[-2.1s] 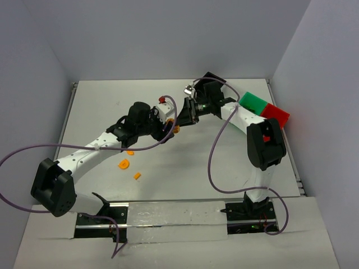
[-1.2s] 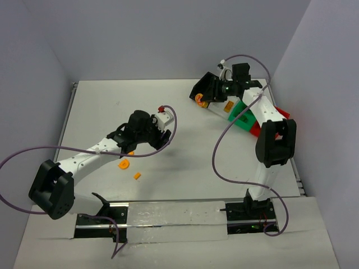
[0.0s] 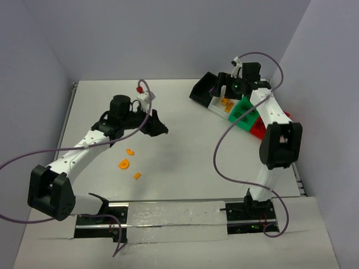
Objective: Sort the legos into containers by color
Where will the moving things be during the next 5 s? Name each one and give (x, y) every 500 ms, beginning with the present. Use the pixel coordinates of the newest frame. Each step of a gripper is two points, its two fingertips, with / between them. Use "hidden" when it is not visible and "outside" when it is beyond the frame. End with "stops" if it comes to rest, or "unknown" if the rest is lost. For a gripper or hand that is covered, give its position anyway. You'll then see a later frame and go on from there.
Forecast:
purple lego brick: hidden (151, 117) (148, 119) (146, 118) (147, 117) (171, 98) (197, 82) (203, 86) (206, 93) stops
robot's left gripper: (160, 125)/(168, 129) (151, 117)/(153, 112) (151, 120)/(150, 111) (150, 119)/(148, 110) (149, 119)/(148, 109) (123, 103)/(132, 95) (98, 112)/(117, 115) (99, 126)/(118, 133) (107, 154)/(119, 165) (119, 164)/(126, 174) (123, 158)/(128, 164)
robot's right gripper: (209, 95)/(224, 97) (174, 117)/(184, 104) (154, 116)/(165, 102) (146, 125)/(155, 112) (147, 118)/(150, 115) (169, 100)/(173, 98) (200, 85)/(204, 84) (203, 81)/(206, 81) (197, 85)/(213, 84) (195, 75)/(212, 75) (193, 89)/(208, 88)

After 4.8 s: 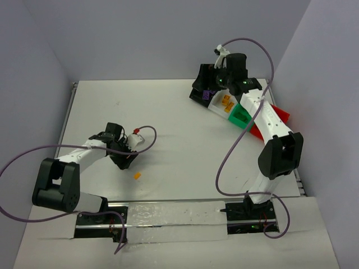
orange rounded arch lego: hidden (126, 158) (139, 131) (146, 128) (147, 128) (147, 129) (148, 130) hidden (226, 96) (230, 98) (232, 100)
robot's left gripper: (121, 158)/(128, 167) (125, 161)/(125, 162) (141, 127)/(142, 128) (149, 123)/(150, 123) (152, 126)/(153, 125) (154, 126)/(154, 126) (152, 128)/(155, 124) (126, 114)/(137, 111) (110, 116)/(127, 115) (109, 117)/(126, 117) (117, 125)/(130, 129)
robot's right gripper: (193, 85)/(209, 84) (191, 91)/(205, 90) (174, 118)/(185, 109) (158, 134)/(164, 114) (152, 140)/(156, 119) (149, 138)/(152, 117) (149, 136)/(150, 124) (181, 122)/(186, 112) (221, 101)/(229, 96) (222, 97)/(235, 89) (207, 102)/(219, 92)

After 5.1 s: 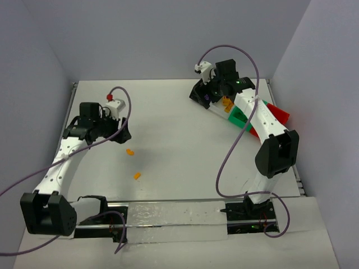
small curved orange lego: (130, 152) hidden hidden hidden (130, 152) (130, 152) (134, 150) (151, 126) (147, 115) (145, 109) hidden
robot's left gripper: (119, 132)/(131, 137) (125, 152)/(135, 157) (123, 151)/(135, 157) (127, 149)/(135, 154) (127, 148)/(136, 154) (128, 149)/(135, 154) (133, 145)/(140, 149) (154, 123)/(158, 123) (147, 115)/(147, 109) (145, 110)/(145, 104) (145, 113)/(145, 106)
robot's right gripper: (201, 103)/(213, 92) (200, 113)/(212, 103) (200, 114)/(212, 103) (200, 114)/(212, 103) (200, 114)/(212, 104) (200, 114)/(212, 104) (194, 117)/(206, 106) (176, 122)/(185, 108) (164, 120)/(175, 109) (148, 115)/(161, 106) (142, 114)/(154, 107)

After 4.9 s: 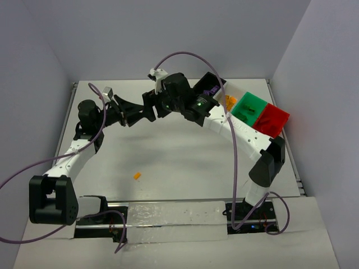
small curved orange lego: hidden hidden (163, 110) hidden hidden (222, 108) stops
robot's left gripper: (145, 113)/(145, 106) (145, 114)/(144, 108) (132, 106)/(137, 95) (117, 116)/(133, 118) (119, 122)/(134, 129) (131, 163)/(139, 174) (131, 173)/(137, 183) (133, 178)/(138, 184) (134, 173)/(139, 180) (137, 174)/(140, 177) (141, 174)/(143, 175)
robot's right gripper: (142, 114)/(155, 107) (145, 114)/(146, 113) (163, 113)/(163, 113) (220, 94)/(220, 94) (228, 95)/(228, 95) (221, 98)/(232, 95) (219, 93)/(232, 91) (216, 86)/(231, 85) (215, 88)/(230, 86) stops

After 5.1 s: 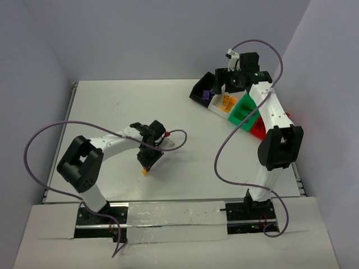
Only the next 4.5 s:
small orange lego brick: (145, 171) (155, 105) (156, 99) hidden (159, 100) (201, 91) (213, 93) (224, 97) (218, 105) (217, 105)
robot's left gripper: (147, 169)/(148, 170) (154, 102)/(156, 102) (155, 96)/(156, 95) (158, 100)/(159, 98) (154, 103)/(159, 95) (127, 98)/(143, 94) (121, 106)/(139, 105) (120, 109)/(138, 109) (116, 114)/(134, 115) (105, 118)/(125, 121)
robot's right gripper: (213, 91)/(228, 90) (194, 93)/(209, 87) (162, 108)/(176, 97) (155, 106)/(165, 98) (160, 104)/(160, 103) (200, 96)/(202, 96) (224, 97)/(225, 97) (219, 95)/(232, 93) (217, 92)/(234, 90) (223, 108)/(242, 104)

